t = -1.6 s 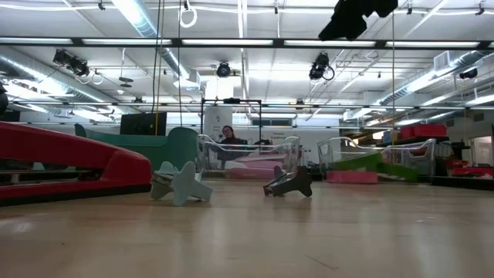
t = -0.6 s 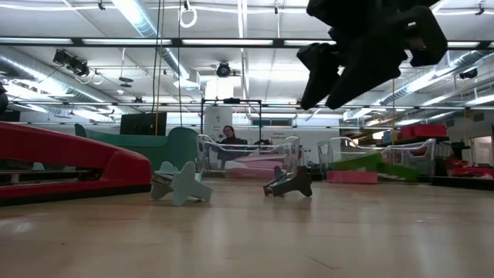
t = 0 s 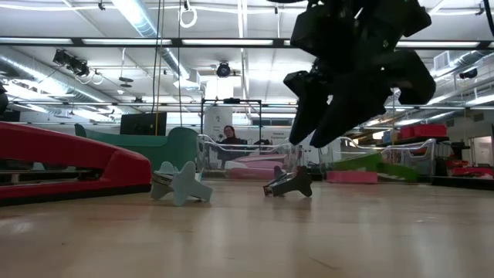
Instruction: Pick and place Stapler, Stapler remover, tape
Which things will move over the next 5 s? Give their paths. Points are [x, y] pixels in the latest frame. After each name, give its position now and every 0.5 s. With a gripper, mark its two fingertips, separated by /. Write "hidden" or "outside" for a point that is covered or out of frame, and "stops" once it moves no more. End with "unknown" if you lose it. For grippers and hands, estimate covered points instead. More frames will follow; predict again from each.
black staple remover: [289, 183] [289, 183] [289, 183] [290, 183] [290, 182] [280, 150] [274, 64] hidden hidden hidden hidden
robot's right gripper: [314, 146]/[295, 142] [311, 171]/[295, 165] [303, 171]/[293, 166] [305, 179]/[297, 175] [301, 176]/[299, 176] [294, 151]/[293, 151] [282, 56]/[282, 56] outside outside outside outside

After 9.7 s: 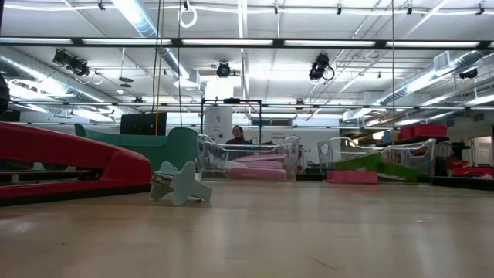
black staple remover: hidden hidden hidden [216, 49] [183, 102] [158, 131] [152, 142] hidden hidden hidden hidden
robot's left gripper: outside outside outside [206, 55]/[206, 55] [175, 98]/[175, 98] [147, 131]/[147, 131] [144, 142]/[145, 143] [143, 143]/[153, 142] [153, 134]/[160, 131] [184, 98]/[190, 92] [198, 82]/[197, 73]

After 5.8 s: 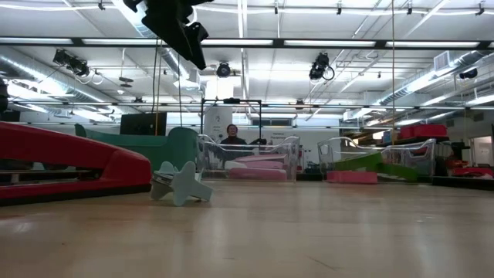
robot's left gripper: [202, 67]/[188, 59] [203, 107]/[184, 104] [185, 135]/[162, 136] [199, 136]/[178, 140] [192, 153]/[170, 160] [191, 162]/[169, 170] [185, 166]/[171, 170] [195, 161]/[183, 165] [220, 141]/[210, 146] stops

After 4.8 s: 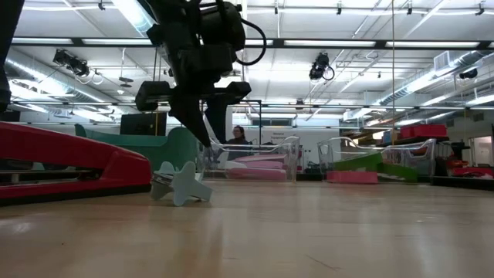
teal staple remover: [188, 183] [188, 183] [189, 183] [188, 183] [188, 183] [191, 178] [201, 162] [220, 135] [232, 103] [228, 77] [216, 67]
robot's left gripper: [222, 141]/[208, 144] [219, 158]/[204, 161] [212, 172]/[197, 174] [204, 173]/[194, 174] [199, 173]/[198, 173] [198, 173]/[198, 173] [208, 147]/[207, 147] [219, 128]/[219, 128] [232, 93]/[232, 93] [224, 71]/[224, 71] [211, 73]/[211, 73]

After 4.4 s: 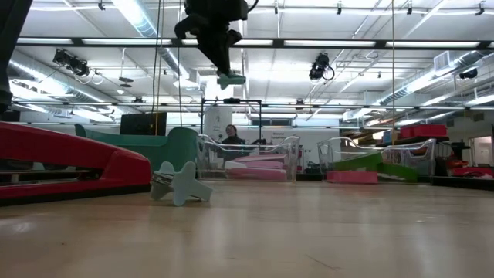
teal staple remover: [230, 80] [219, 69] [207, 58] [196, 48] [181, 91] [163, 110] [153, 115] [150, 121] [150, 131] [149, 140] hidden
robot's left gripper: [227, 73]/[227, 73] [216, 72]/[216, 72] [201, 51]/[201, 51] [188, 44]/[188, 44] [174, 84]/[174, 84] [157, 103]/[157, 103] [146, 106]/[146, 106] [146, 114]/[146, 114] [146, 128]/[146, 128] [144, 132]/[144, 132] [143, 131]/[145, 132]

